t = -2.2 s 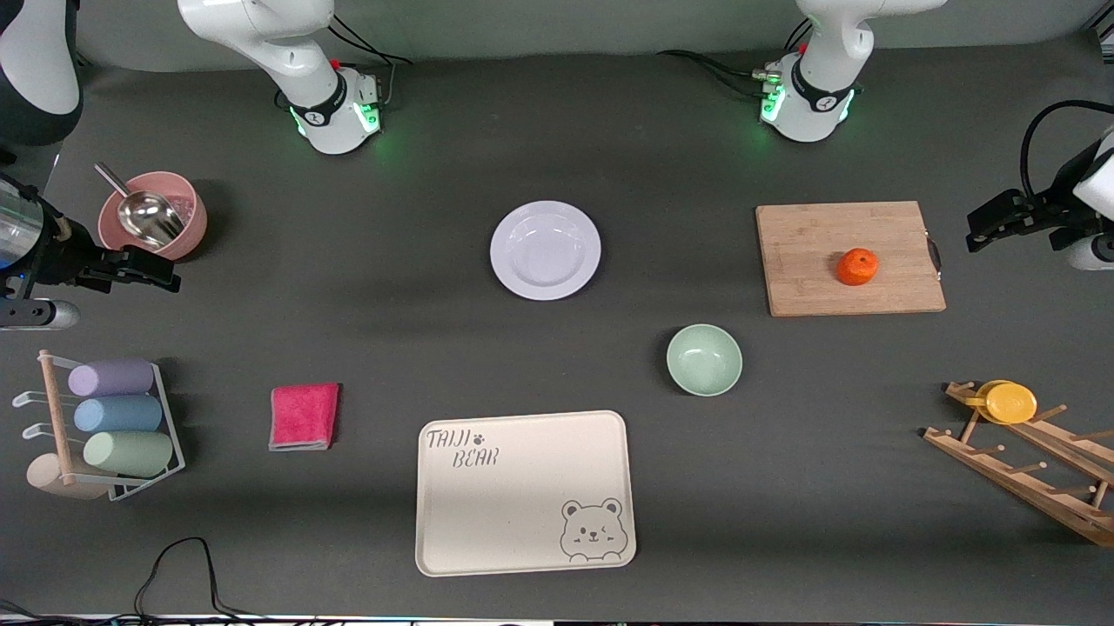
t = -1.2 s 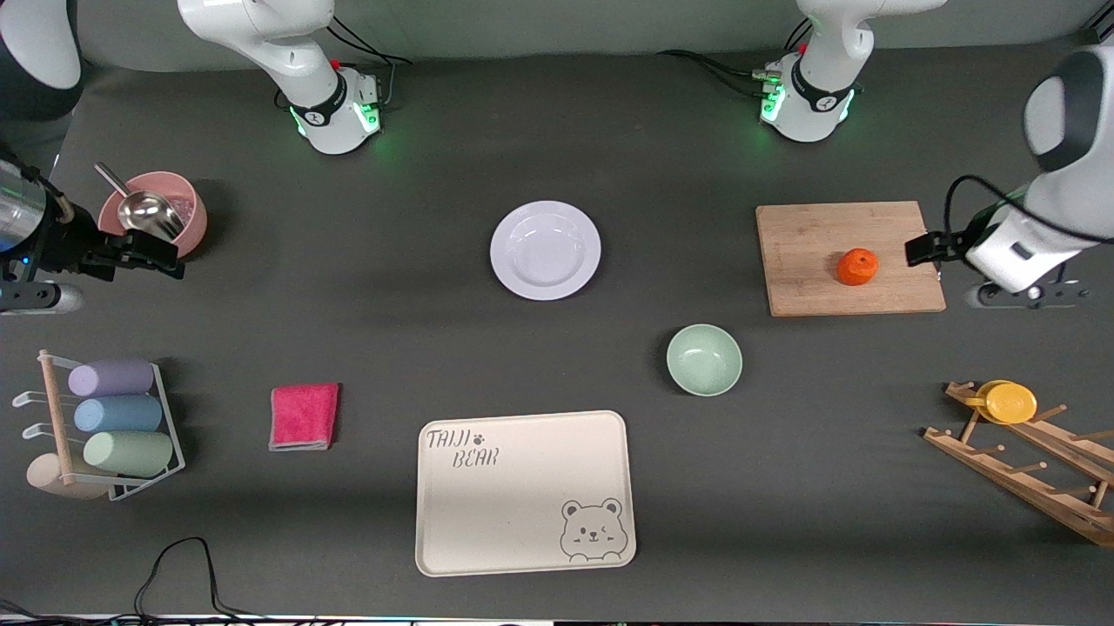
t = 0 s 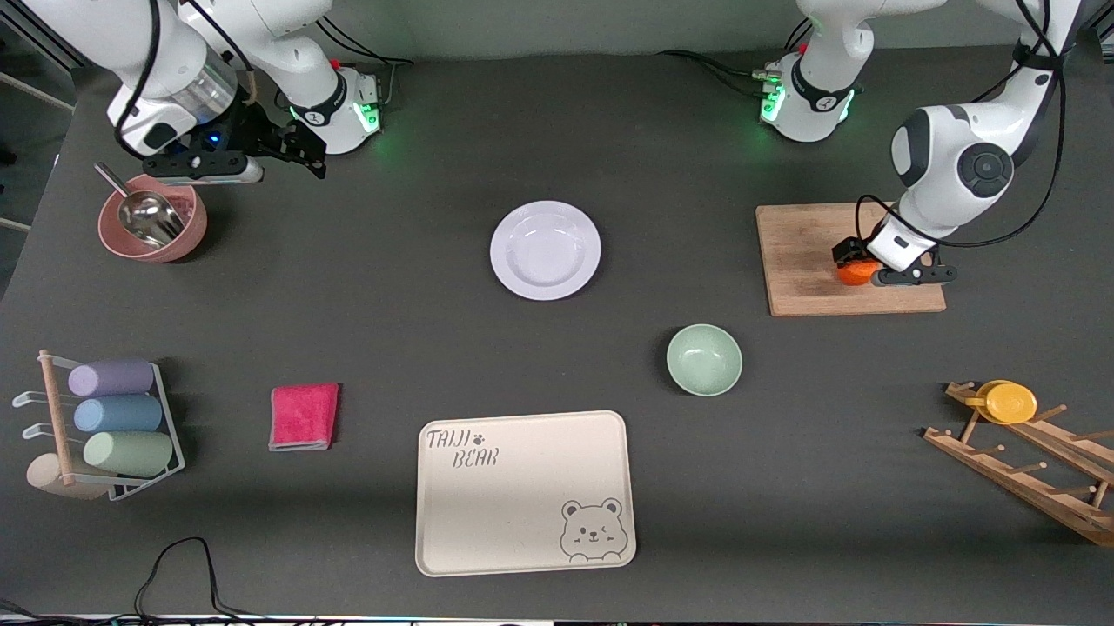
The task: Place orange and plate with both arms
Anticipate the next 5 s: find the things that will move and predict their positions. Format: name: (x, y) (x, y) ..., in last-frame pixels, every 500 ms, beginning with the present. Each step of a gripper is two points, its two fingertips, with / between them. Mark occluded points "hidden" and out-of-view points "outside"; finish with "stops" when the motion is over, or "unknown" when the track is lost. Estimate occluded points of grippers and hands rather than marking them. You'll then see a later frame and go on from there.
orange: (856, 266) (856, 267) (858, 269) (866, 268) (857, 256) (797, 232) (707, 216) (646, 227) (585, 237) (553, 243) (548, 247)
robot's left gripper: (841, 264)/(887, 262) (836, 266)/(880, 264) (841, 267)/(873, 265) (850, 267)/(885, 267) (847, 253)/(889, 256) (777, 226)/(825, 227) (660, 203)/(705, 199) (583, 223)/(625, 217) (561, 235)/(597, 229) (535, 240)/(568, 233) (526, 247)/(557, 240)
robot's right gripper: (264, 177)/(321, 174) (299, 179)/(350, 170) (345, 204)/(377, 189) (395, 233)/(409, 213) (414, 255)/(423, 235) (419, 263)/(428, 246) (425, 259)/(433, 242) (433, 256)/(437, 247) stops

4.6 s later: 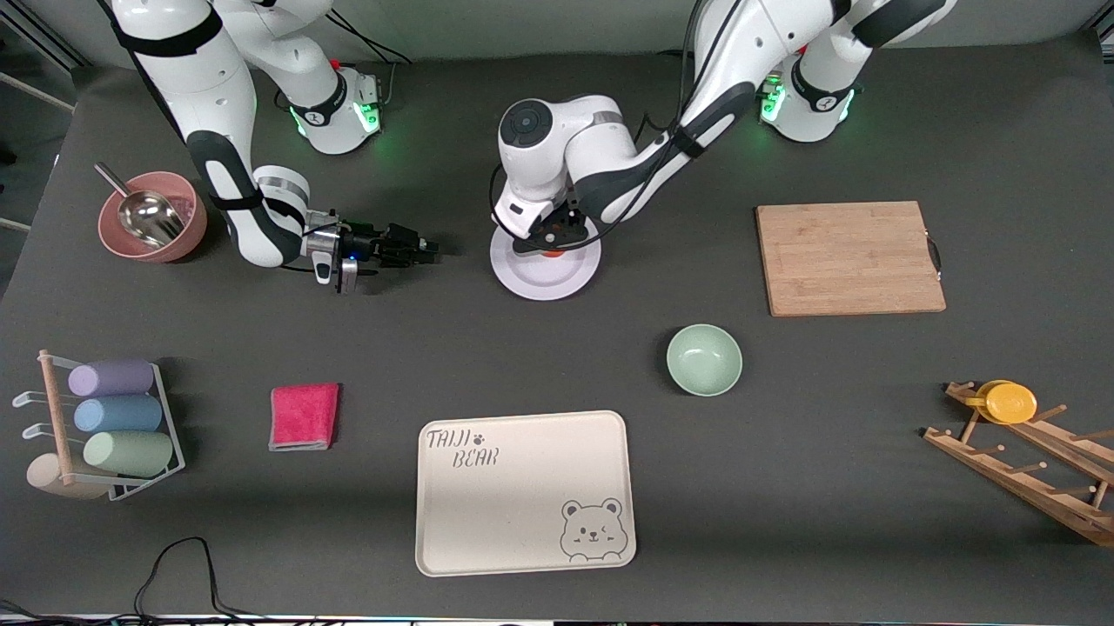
orange: (550, 243) (548, 247) (545, 251) (545, 252) (545, 252) (545, 252) (545, 252) (545, 252) (546, 252) (539, 252) (526, 267)
white plate: (545, 250) (545, 250) (545, 250) (545, 250) (545, 250) (545, 250) (545, 250) (545, 250) (546, 250) (540, 249) (526, 266)
robot's left gripper: (533, 240)/(565, 233) (525, 249)/(556, 242) (526, 253)/(556, 245) (516, 263)/(559, 252) (546, 279)/(597, 272) (671, 290)/(732, 287) (808, 300)/(876, 303) (946, 262)/(1020, 264) (975, 216)/(1055, 219) (971, 219)/(1052, 224) (954, 223)/(1037, 229)
robot's right gripper: (434, 258)/(438, 248) (437, 258)/(441, 248) (437, 258)/(441, 248) (437, 258)/(441, 248) (439, 262)/(443, 252) (468, 265)/(471, 255) (492, 268)/(496, 258) (506, 266)/(509, 257) (508, 263)/(508, 262) (501, 266)/(501, 265) (479, 278)/(479, 278)

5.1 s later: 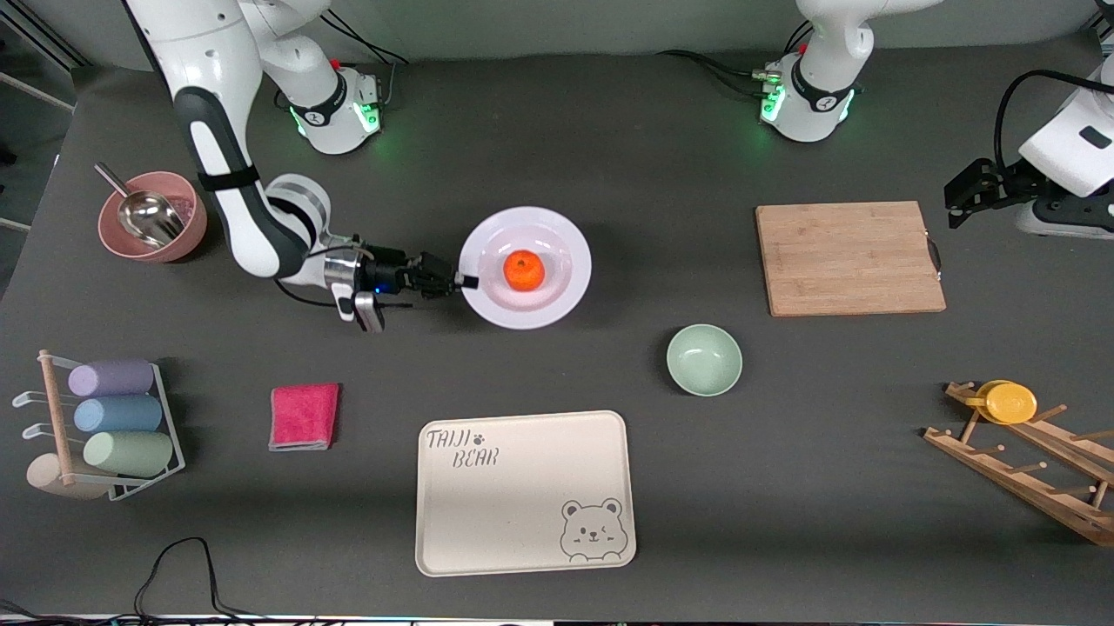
orange: (524, 270) (534, 379) (531, 464) stops
white plate: (524, 268) (536, 376) (531, 459) stops
robot's right gripper: (480, 288)/(480, 287) (485, 391)/(485, 390) (479, 474)/(479, 473) (479, 484)/(479, 484) (486, 479)/(486, 479) (487, 477)/(488, 477) (484, 479)/(488, 476) (479, 478)/(486, 473) (427, 471)/(443, 464) (309, 453)/(347, 435) (176, 372)/(230, 362)

